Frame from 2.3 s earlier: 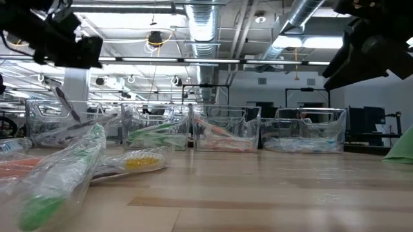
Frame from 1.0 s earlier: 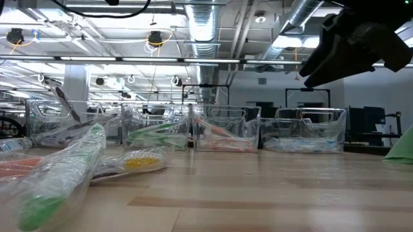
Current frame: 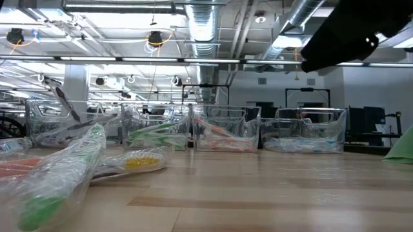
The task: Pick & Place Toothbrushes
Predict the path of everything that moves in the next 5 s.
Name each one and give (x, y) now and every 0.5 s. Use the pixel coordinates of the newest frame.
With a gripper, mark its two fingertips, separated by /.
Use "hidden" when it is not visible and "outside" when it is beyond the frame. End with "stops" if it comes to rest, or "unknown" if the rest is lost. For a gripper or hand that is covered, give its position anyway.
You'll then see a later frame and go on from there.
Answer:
wrapped blue toothbrush: (9, 146) (9, 146) (9, 146) (9, 146) (9, 146) (9, 146) (9, 146) (9, 146) (7, 146) (10, 144) (41, 102)
robot's left gripper: outside outside outside outside outside outside outside outside outside outside (42, 117)/(41, 117)
robot's right gripper: (302, 57)/(303, 70) (289, 63)/(285, 83) (279, 8)/(273, 52) (267, 2)/(263, 47) (249, 27)/(245, 62) (224, 52)/(224, 74) (210, 54)/(211, 76) (188, 14)/(192, 45) outside/(193, 33) stops

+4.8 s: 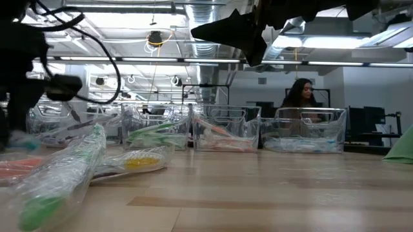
wrapped blue toothbrush: (18, 141) (75, 43) (115, 4) (135, 9) (147, 13) (149, 13) (154, 15) (222, 32) (279, 53) (293, 89) (297, 120)
robot's left gripper: (13, 146)/(12, 146) (92, 31)/(91, 31) outside outside outside outside outside outside outside (159, 4)/outside (159, 10)/outside
robot's right gripper: outside/(193, 33) (188, 7)/(189, 31) outside outside outside outside outside (193, 0)/(193, 0) (270, 32)/(271, 32) (282, 82)/(283, 82) (279, 118)/(284, 119)

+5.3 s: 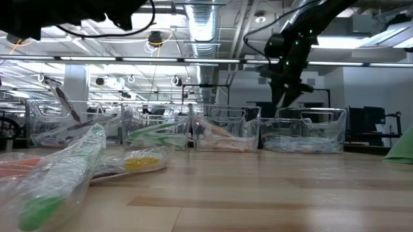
wrapped green toothbrush: (66, 175) (66, 175) (66, 175) (66, 175) (66, 175) (66, 175) (66, 175) (97, 165) (127, 155) (158, 145) (162, 77)
wrapped orange toothbrush with yellow bristles: (76, 166) (76, 166) (76, 166) (76, 166) (76, 166) (76, 166) (76, 166) (83, 166) (89, 166) (96, 166) (106, 163)
wrapped purple toothbrush: (63, 181) (63, 181) (63, 181) (63, 181) (63, 181) (63, 181) (63, 181) (67, 181) (71, 180) (75, 180) (85, 178)
robot's left gripper: outside (135, 19)/(124, 13) outside outside (105, 45)/(59, 39) (110, 86)/(72, 89) (121, 116)/(86, 125) (108, 142)/(76, 149) (105, 161)/(84, 167) (101, 157)/(100, 157) (119, 77)/(119, 77)
robot's right gripper: (273, 110)/(282, 112) (250, 53)/(251, 61) outside outside/(248, 13) outside outside outside outside outside outside outside

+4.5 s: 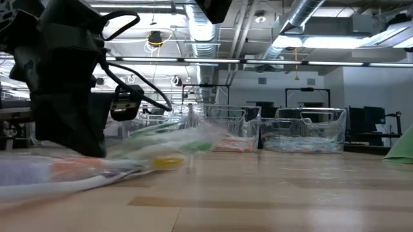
wrapped green toothbrush: (158, 145) (162, 77) (163, 50) (160, 84) (157, 118) (157, 126) stops
wrapped orange toothbrush with yellow bristles: (96, 166) (106, 163) (112, 162) stops
wrapped purple toothbrush: (75, 180) (85, 178) (90, 177) stops
robot's left gripper: (101, 157)/(100, 157) (119, 77)/(119, 77) (147, 46)/(147, 46) (158, 78)/(158, 78) (160, 106)/(160, 106) (158, 106)/(162, 105) (162, 52)/(164, 48) outside outside outside outside
robot's right gripper: outside outside outside outside/(217, 4) (226, 8)/(220, 19) (231, 16)/(224, 26) outside/(230, 10) outside outside outside/(28, 19) (15, 95)/(52, 91)

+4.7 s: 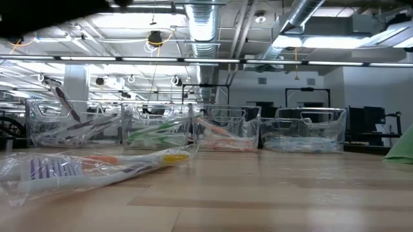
wrapped orange toothbrush with yellow bristles: (112, 162) (112, 162) (112, 162) (120, 153) (158, 110) (196, 68) (223, 54) (230, 80) (229, 99) (229, 118) (229, 129)
robot's left gripper: outside outside outside outside outside outside outside outside outside (90, 50)/(67, 48) (147, 17)/(137, 11)
robot's right gripper: outside/(7, 30) (7, 117)/(46, 110) outside/(20, 142) (6, 188)/(26, 177) (88, 168)/(89, 167) (183, 69)/(183, 68) (202, 60)/(203, 60) (219, 93)/(220, 93) (214, 105)/(220, 105) (229, 79)/(236, 79) outside/(242, 1)

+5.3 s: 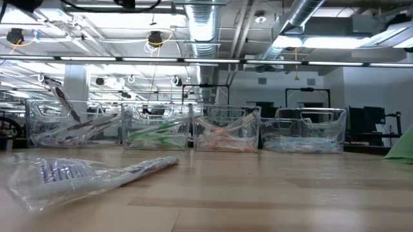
wrapped purple toothbrush: (98, 178) (98, 178) (98, 178) (98, 178) (98, 178) (98, 178) (107, 177) (153, 170) (165, 140) (146, 53) (111, 45)
robot's left gripper: outside outside outside (162, 64)/(139, 66) (168, 71)/(114, 79) (170, 72)/(111, 80) (176, 148)/(126, 166) (156, 194)/(131, 199) (141, 181)/(139, 181) (153, 56)/(153, 55) (112, 38)/(113, 38)
robot's right gripper: outside outside outside/(314, 4) outside/(290, 9) (258, 11)/(266, 18) (249, 13)/(257, 20) outside (193, 2)/(203, 13) outside/(218, 0) (280, 3)/(287, 4) (280, 13)/(285, 10)

